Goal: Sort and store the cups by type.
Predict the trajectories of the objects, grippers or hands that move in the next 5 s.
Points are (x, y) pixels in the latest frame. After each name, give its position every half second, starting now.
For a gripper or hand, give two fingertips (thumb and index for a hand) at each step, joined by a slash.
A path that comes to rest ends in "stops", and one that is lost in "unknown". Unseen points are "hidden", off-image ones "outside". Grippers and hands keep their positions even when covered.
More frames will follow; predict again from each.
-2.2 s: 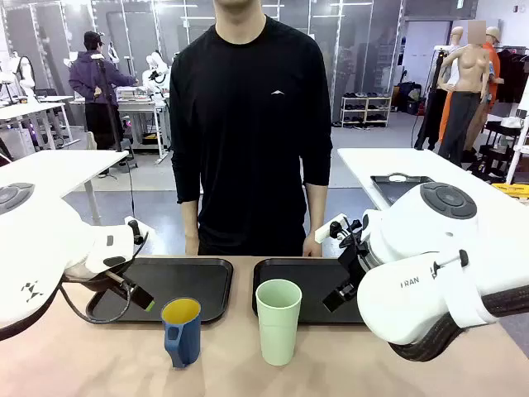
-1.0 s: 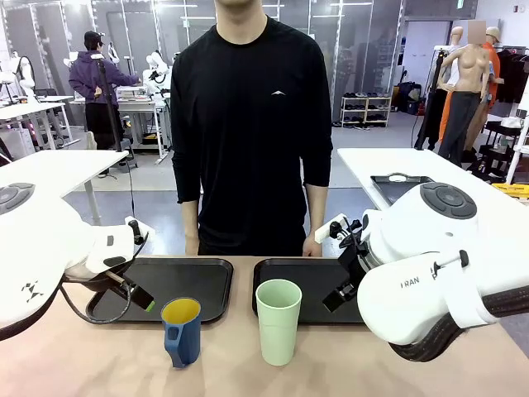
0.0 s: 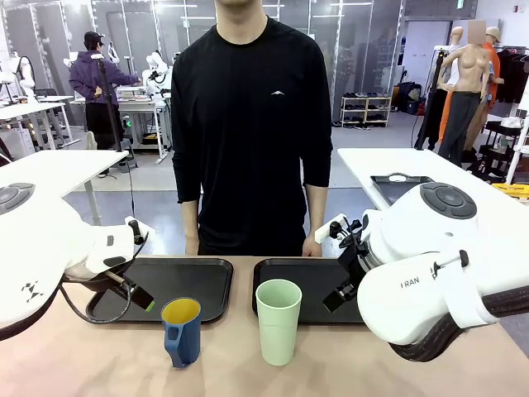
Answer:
hand on the left: (197, 261)/(193, 272) (197, 261)/(193, 272) (198, 261)/(193, 272) (198, 261)/(193, 272) (198, 261)/(193, 272) (197, 261)/(193, 272) (196, 261)/(192, 271) (195, 261)/(191, 271) (193, 260)/(188, 270) (187, 257)/(184, 268) (183, 255)/(180, 266)
hand on the right: (304, 259)/(311, 270) (304, 259)/(311, 270) (304, 259)/(311, 270) (304, 259)/(311, 270) (303, 259)/(310, 270) (303, 259)/(309, 270) (301, 259)/(308, 270) (287, 244)/(294, 255) (277, 179)/(285, 174) (265, 173)/(279, 176) (251, 215)/(270, 243)
robot's left gripper: (150, 306)/(123, 288) (148, 289)/(119, 273) (149, 243)/(114, 229) (145, 242)/(111, 224) (112, 249)/(76, 235) (96, 254)/(61, 248) (100, 257)/(65, 251) stops
robot's right gripper: (356, 286)/(329, 306) (362, 271)/(332, 290) (371, 219)/(331, 235) (374, 215)/(333, 232) (413, 225)/(373, 240) (443, 248)/(404, 258) (440, 253)/(402, 262) stops

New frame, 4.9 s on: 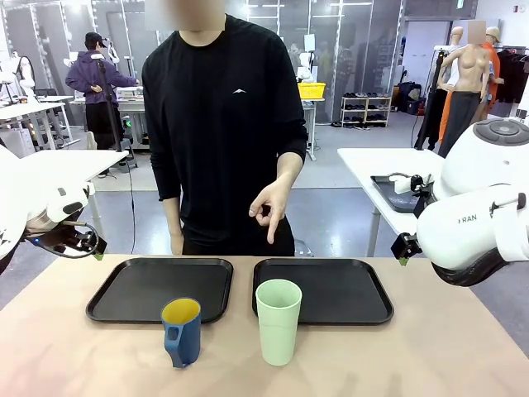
hand on the left: (183, 254)/(179, 265) (186, 258)/(183, 269) (194, 261)/(190, 272) stops
robot's right gripper: (441, 254)/(402, 262) (441, 254)/(402, 262) (441, 254)/(402, 262) (417, 251)/(395, 275) (428, 230)/(427, 267) (423, 231)/(426, 269) (420, 240)/(425, 277) (394, 289)/(407, 323) (352, 315)/(368, 349) (332, 305)/(341, 338) (313, 310)/(321, 338)

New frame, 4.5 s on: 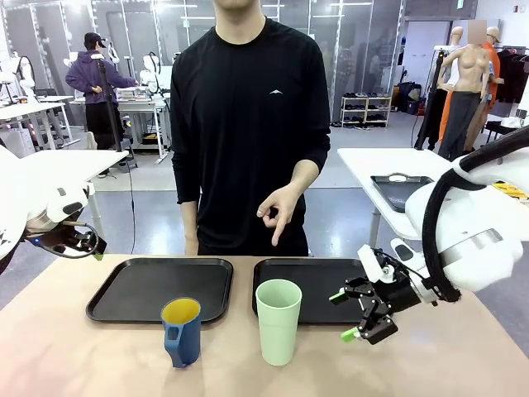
light green cup: (279, 322) (279, 322) (279, 322) (279, 322) (279, 322) (279, 322) (279, 322) (277, 320) (276, 318) (276, 305) (277, 300)
hand on the right: (259, 215)/(274, 245) (259, 215)/(274, 245) (259, 215)/(274, 245) (258, 216)/(274, 246) (258, 217)/(273, 247) (257, 218)/(273, 248) (258, 218)/(274, 249) (260, 218)/(275, 246) (264, 213)/(275, 228) (302, 247)/(308, 254) (306, 255)/(313, 264)
robot's right gripper: (332, 305)/(341, 338) (313, 310)/(321, 338) (306, 309)/(313, 337) (293, 311)/(300, 340) (282, 313)/(288, 344) (274, 315)/(280, 345) (269, 318)/(274, 348) (265, 322)/(268, 342) (266, 318)/(270, 343) (266, 301)/(270, 327) (267, 300)/(272, 327)

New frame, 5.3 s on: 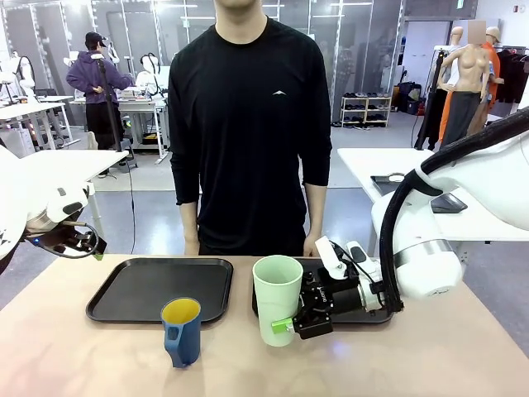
light green cup: (278, 300) (278, 300) (278, 300) (278, 300) (273, 291) (242, 275) (212, 264) (192, 257) (178, 254) (173, 261) (175, 265)
hand on the left: (198, 263)/(193, 274) (197, 234)/(189, 244) (198, 213)/(179, 237) (196, 218)/(176, 245) (196, 221)/(177, 250) (202, 222)/(182, 249) (205, 224)/(183, 251) stops
hand on the right: (304, 256)/(312, 265) (303, 257)/(309, 267) (299, 257)/(306, 268) (298, 252)/(304, 259) (294, 251)/(300, 255) (302, 254)/(308, 262) (308, 255)/(314, 264) stops
robot's right gripper: (267, 300)/(272, 327) (267, 300)/(272, 327) (267, 300)/(272, 327) (267, 300)/(272, 327) (265, 292)/(269, 318) (237, 276)/(237, 299) (208, 267)/(206, 288) (189, 258)/(184, 277) (176, 255)/(168, 273) (173, 262)/(164, 281) (176, 266)/(167, 284)

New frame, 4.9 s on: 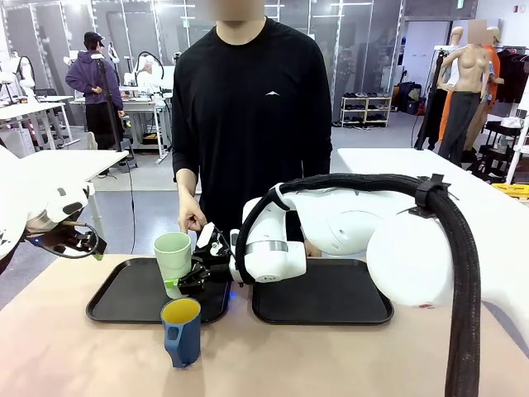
hand on the left: (205, 226)/(184, 252) (205, 226)/(184, 252) (198, 242)/(186, 258) (197, 252)/(189, 263) (198, 255)/(192, 267) stops
robot's right gripper: (176, 266)/(167, 284) (177, 265)/(167, 285) (181, 264)/(170, 285) (187, 265)/(176, 284) (203, 264)/(192, 282) (216, 265)/(206, 284) (215, 266)/(206, 285) (215, 266)/(206, 284) (218, 266)/(208, 285) (252, 270)/(243, 295) (311, 284)/(303, 314)

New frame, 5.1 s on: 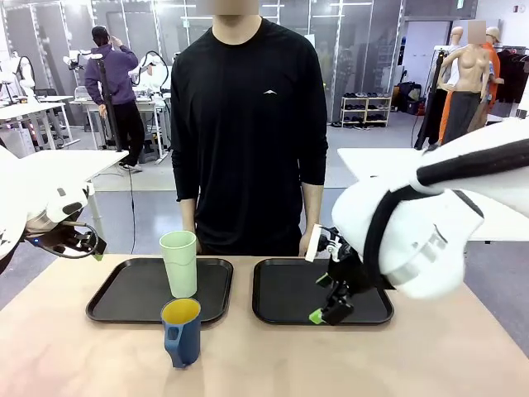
hand on the left: (199, 252)/(193, 266) (195, 205)/(187, 217) (184, 118)/(171, 119) (202, 213)/(179, 256) (204, 217)/(182, 260) (204, 221)/(182, 264) (202, 227)/(179, 267) (203, 227)/(179, 269) (205, 230)/(183, 270) (204, 232)/(181, 273) (204, 234)/(181, 275)
hand on the right: (300, 256)/(307, 265) (301, 256)/(307, 265) (300, 255)/(307, 263) (292, 251)/(298, 255) (292, 249)/(298, 254) (295, 251)/(301, 256) (301, 255)/(308, 261) (303, 255)/(309, 261) (305, 256)/(311, 264) stops
robot's left gripper: (99, 258)/(64, 252) (99, 258)/(64, 252) (99, 258)/(64, 252) (99, 258)/(64, 252) (99, 258)/(64, 252) (99, 258)/(64, 252) (92, 277)/(64, 263) (63, 303)/(61, 271) (56, 322)/(73, 287) (36, 337)/(59, 302) (38, 337)/(61, 302)
robot's right gripper: (318, 288)/(311, 319) (334, 292)/(330, 325) stops

